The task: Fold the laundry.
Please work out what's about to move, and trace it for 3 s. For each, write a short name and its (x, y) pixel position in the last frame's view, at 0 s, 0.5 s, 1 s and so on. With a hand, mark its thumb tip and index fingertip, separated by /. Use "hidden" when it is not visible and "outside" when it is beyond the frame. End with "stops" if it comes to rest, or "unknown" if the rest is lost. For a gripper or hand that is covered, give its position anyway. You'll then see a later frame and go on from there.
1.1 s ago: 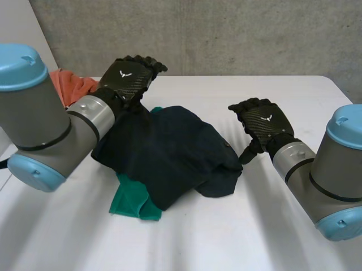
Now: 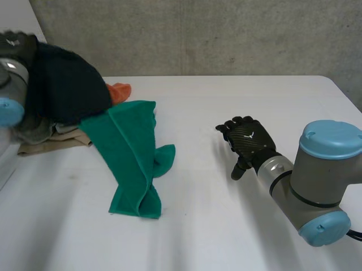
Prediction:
dark navy garment: (63, 86) (61, 100) stops
green towel: (134, 155) (134, 155) (137, 150) (152, 129) (166, 163) (174, 154) (186, 141)
left robot hand: (32, 70)/(40, 44) (115, 139)/(140, 99) (133, 134)/(146, 117) (151, 83)/(158, 60) (132, 146)/(143, 102) (125, 138)/(136, 108) (144, 128)/(149, 117)
right robot hand: (234, 178)/(216, 128) (235, 181)/(214, 131) (239, 171)/(218, 120) (259, 144)/(242, 89) (240, 163)/(229, 113) (211, 149)/(207, 118) (225, 102)/(219, 85)

